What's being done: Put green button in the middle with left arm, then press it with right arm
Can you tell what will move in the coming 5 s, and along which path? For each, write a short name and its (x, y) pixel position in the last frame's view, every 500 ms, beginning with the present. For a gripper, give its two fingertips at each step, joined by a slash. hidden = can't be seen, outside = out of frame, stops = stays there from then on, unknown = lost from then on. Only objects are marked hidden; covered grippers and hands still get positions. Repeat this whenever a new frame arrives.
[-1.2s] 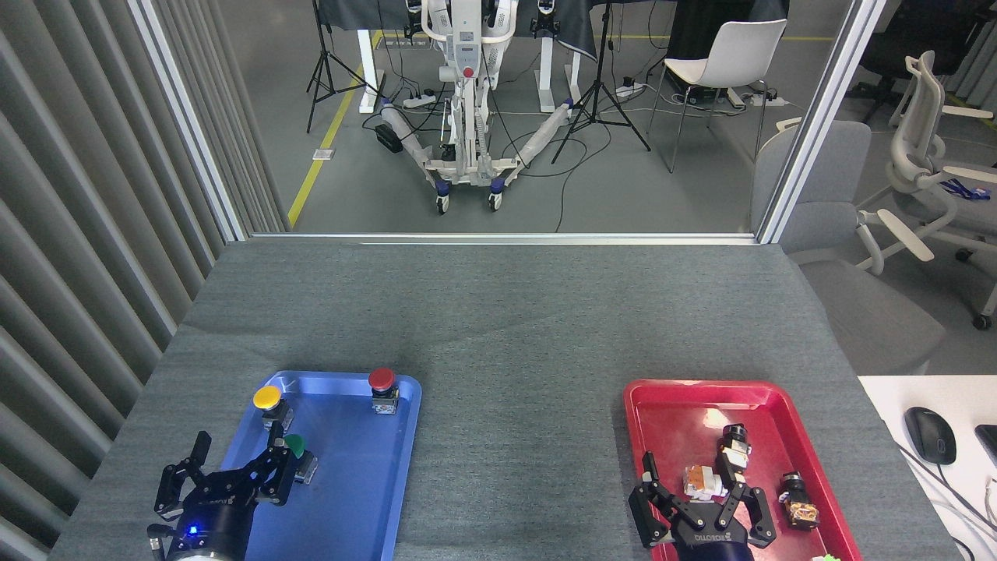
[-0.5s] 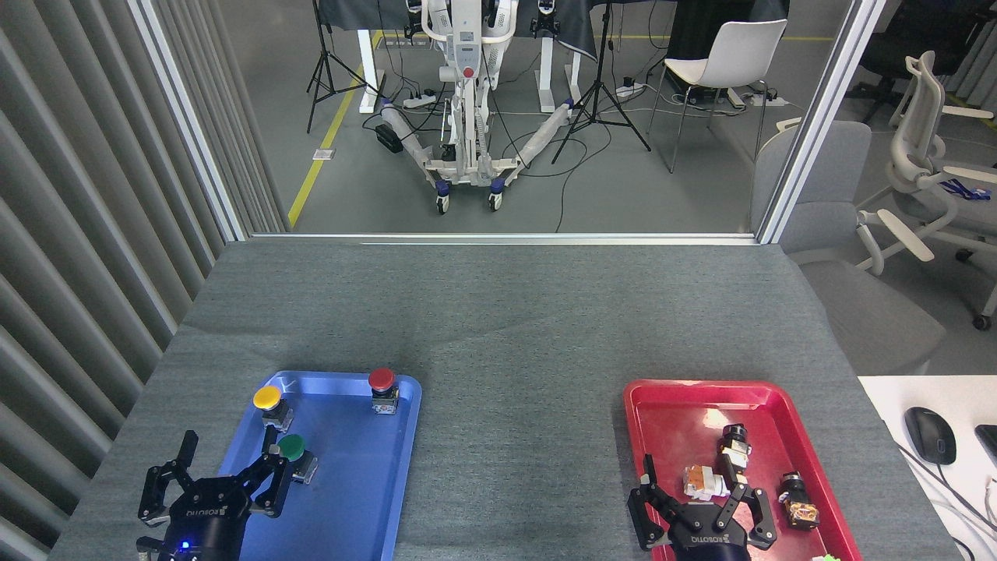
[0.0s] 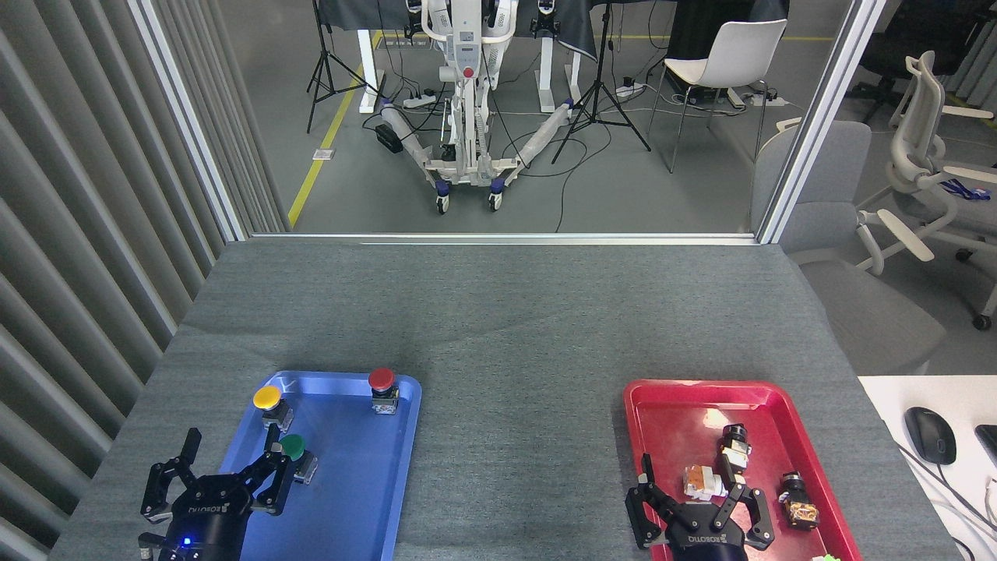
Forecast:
green push button: (296, 458) (296, 458) (296, 458) (296, 458) (296, 458) (296, 458) (296, 458) (296, 458) (296, 458) (306, 458) (416, 417)
robot's left gripper: (195, 426)/(268, 420) (191, 434)/(264, 427) (212, 436)/(282, 434) (221, 436)/(290, 435) (223, 436)/(292, 434) (226, 441)/(294, 440) (229, 440)/(296, 438) (261, 462)/(322, 467) (279, 452)/(330, 458) (314, 446)/(317, 447) (407, 398)/(407, 398)
robot's right gripper: (719, 457)/(648, 457) (716, 459)/(646, 460) (718, 451)/(647, 452) (730, 452)/(658, 452) (732, 452)/(658, 449) (725, 454)/(652, 452) (718, 450)/(646, 451) (714, 450)/(642, 452) (703, 449)/(632, 452) stops

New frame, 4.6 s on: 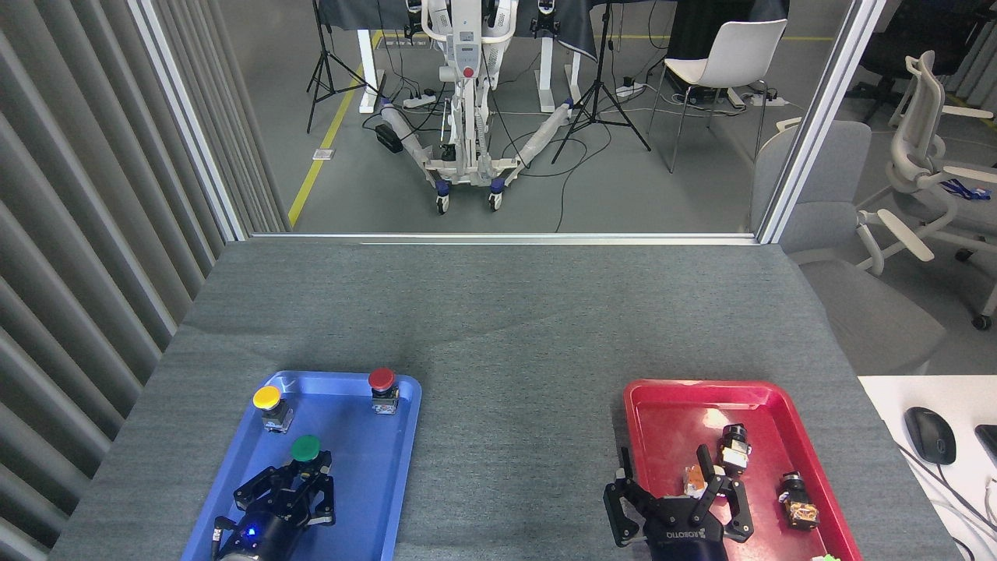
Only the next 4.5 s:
green push button: (308, 458) (442, 407) (493, 438) (533, 463) stops
robot's left gripper: (316, 446)/(316, 446) (452, 395)/(452, 395) (544, 453)/(544, 453) (523, 426)/(567, 467) (304, 423)/(370, 434) (213, 443)/(281, 432) (213, 442)/(282, 431) (216, 439)/(284, 429) stops
robot's right gripper: (698, 448)/(627, 451) (702, 448)/(631, 448) (698, 446)/(628, 446) (640, 425)/(602, 425) (558, 417)/(558, 417) (545, 436)/(545, 436) (545, 451)/(545, 451) (599, 408)/(534, 413) (750, 461)/(676, 448) (743, 480)/(671, 472)

